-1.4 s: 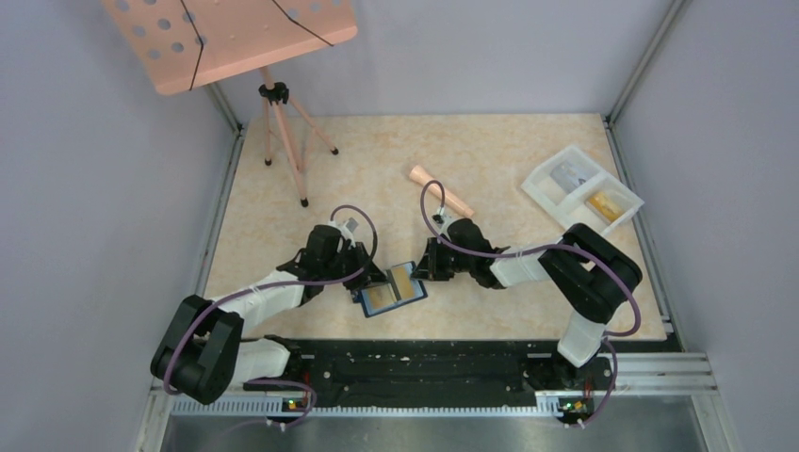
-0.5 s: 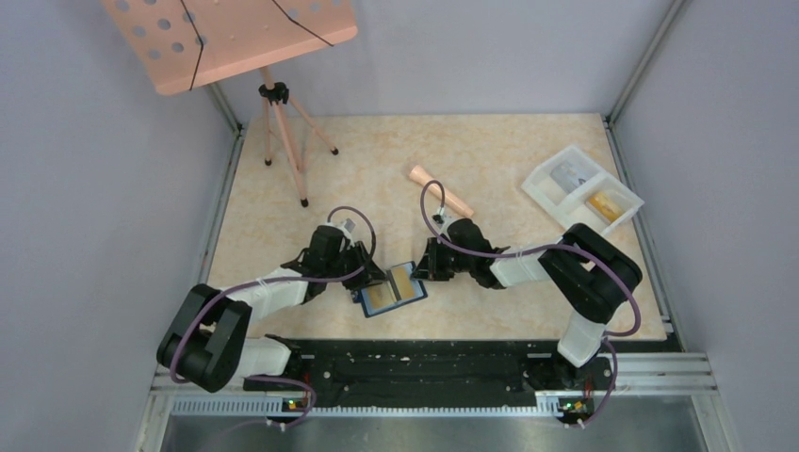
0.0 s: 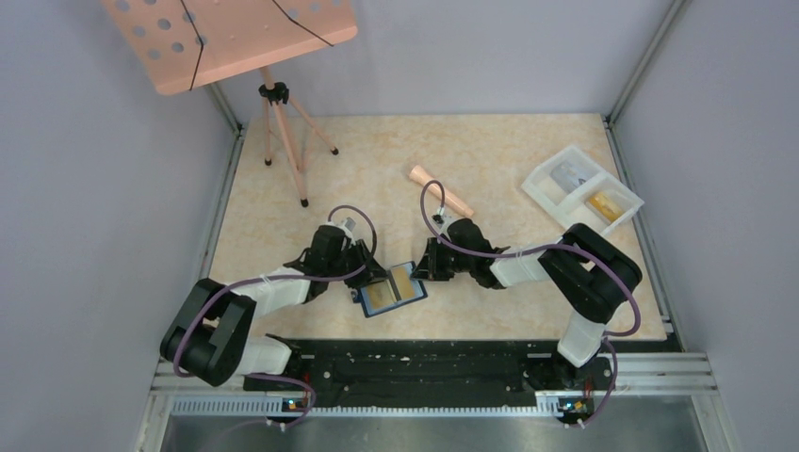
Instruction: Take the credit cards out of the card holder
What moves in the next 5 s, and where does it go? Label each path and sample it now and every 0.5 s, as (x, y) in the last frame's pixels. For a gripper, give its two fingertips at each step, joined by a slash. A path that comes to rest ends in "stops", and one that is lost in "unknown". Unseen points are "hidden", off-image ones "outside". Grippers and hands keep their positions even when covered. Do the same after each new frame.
first gold credit card: (402, 282) (396, 284) (390, 286) (385, 286) (379, 277) (378, 270) (378, 268) (383, 268) (395, 261) (434, 231) (539, 184)
robot's left gripper: (383, 278)/(389, 274) (386, 277)/(390, 274) (384, 276)/(384, 276) (372, 277)/(372, 277) (362, 262)/(362, 262) (364, 261)/(364, 261) (365, 262)/(366, 262) (351, 259)/(364, 253) (367, 261)/(379, 264) (358, 255)/(378, 259) (341, 240)/(371, 248)
robot's right gripper: (411, 276)/(412, 276) (411, 276)/(412, 276) (411, 276)/(412, 276) (413, 275)/(414, 275) (408, 268)/(412, 263) (385, 295)/(392, 271) (381, 274)/(382, 274) (388, 271)/(388, 271) (403, 264)/(403, 264) (430, 235)/(430, 235) (545, 183)/(545, 183)

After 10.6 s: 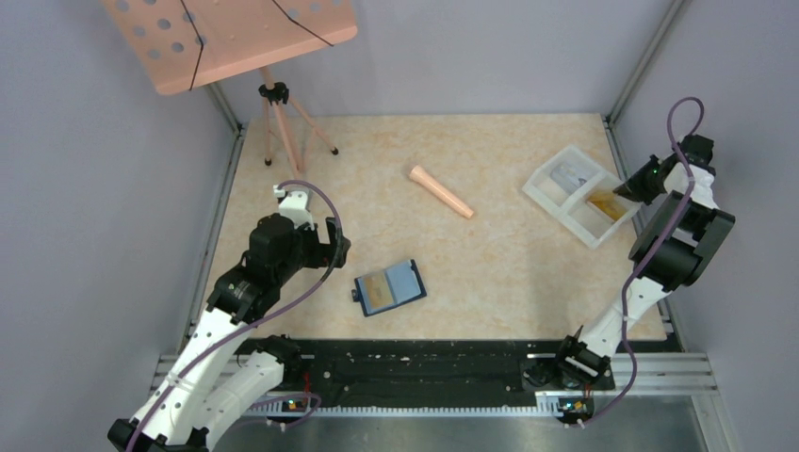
robot's left gripper: (311, 239)/(348, 242) (311, 239)/(348, 242) (311, 239)/(348, 242) (311, 239)/(348, 242) (311, 239)/(348, 242) (312, 239)/(348, 242) (312, 239)/(348, 242) (311, 239)/(348, 242) (312, 243)/(348, 244) (330, 262)/(361, 260) (343, 288)/(369, 281)
robot's right gripper: (615, 192)/(615, 193) (619, 187)/(619, 188) (622, 190)/(623, 191) (624, 191)/(628, 195) (630, 182)/(635, 187) (596, 205)/(598, 207) (591, 214)/(592, 215) (593, 212)/(594, 213) (591, 199)/(592, 200) (510, 197)/(518, 200) (457, 223)/(466, 225)

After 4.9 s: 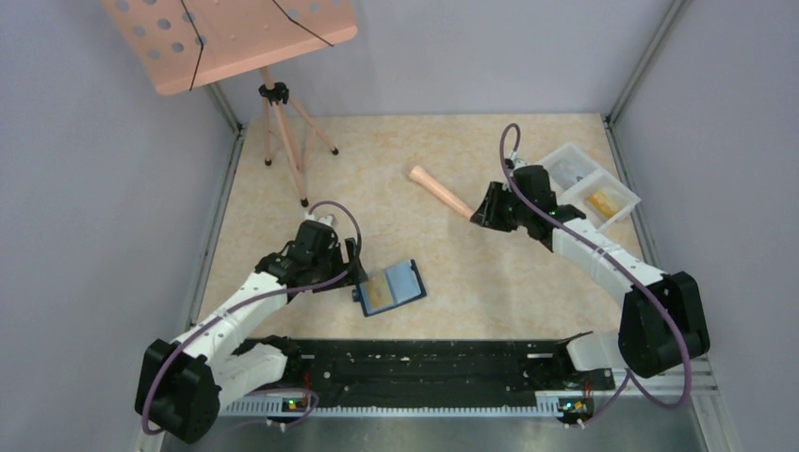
second gold credit card: (378, 292) (378, 292) (379, 292) (379, 293) (383, 292) (390, 290) stops
robot's left gripper: (338, 284)/(366, 278) (351, 291)/(373, 285) (365, 287)/(365, 287) (349, 293)/(364, 288) (349, 299)/(362, 294) (370, 297)/(371, 297) (373, 292)/(374, 291) stops
robot's right gripper: (471, 219)/(479, 220) (419, 246)/(430, 245) (392, 279)/(405, 277) (376, 286)/(390, 282) (383, 284)/(397, 281) (392, 282)/(409, 278) (389, 285)/(410, 278) (387, 287)/(409, 279) (387, 287)/(408, 279) (394, 283)/(414, 276) (396, 282)/(414, 274)

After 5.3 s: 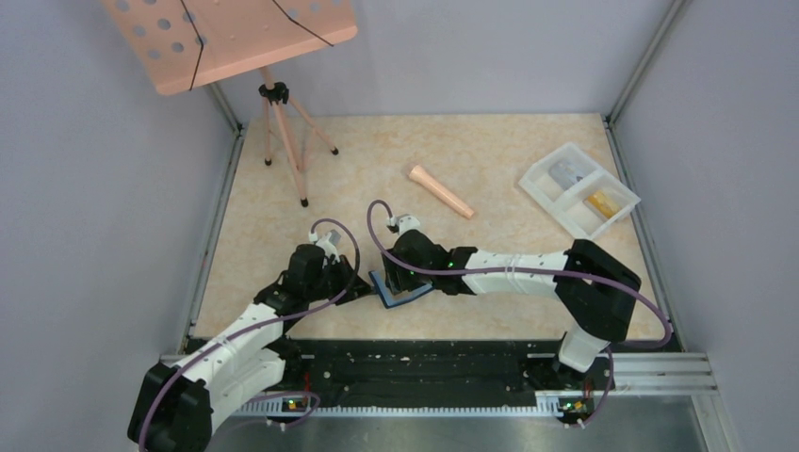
robot's left gripper: (372, 290)/(373, 289) (372, 290)/(373, 289) (372, 290)/(373, 289) (372, 289)/(373, 289) (368, 292)/(369, 291) (348, 286)/(356, 283) (367, 277)/(375, 274) (379, 274)/(386, 271) (379, 279)/(388, 275) (388, 279)/(396, 276) (390, 279)/(394, 277)
robot's right gripper: (387, 283)/(404, 276) (388, 287)/(404, 280) (390, 284)/(407, 276) (394, 280)/(412, 272) (402, 269)/(420, 262) (417, 258)/(432, 254) (405, 265)/(415, 262) (399, 262)/(406, 260) (407, 275)/(414, 274) stops

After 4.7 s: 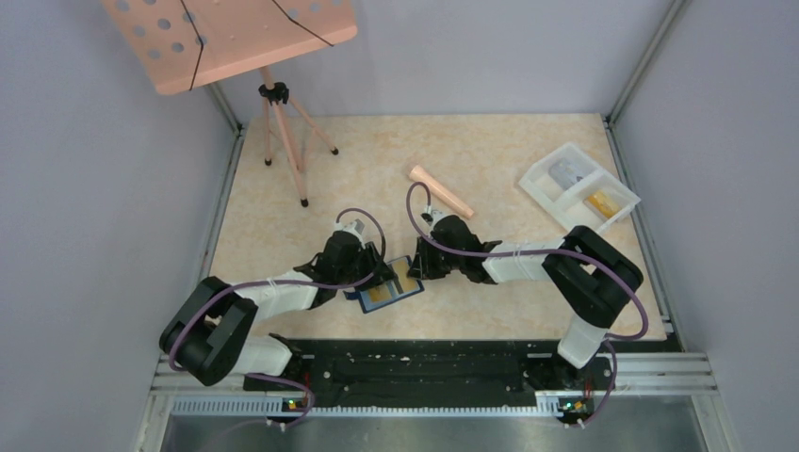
robot's left gripper: (388, 279)/(396, 275) (391, 278)/(393, 277) (389, 278)/(389, 278) (384, 283)/(384, 283) (377, 285)/(377, 285) (375, 288)/(382, 285) (378, 282)/(386, 278) (379, 284)/(388, 279) (383, 284)/(392, 279) stops

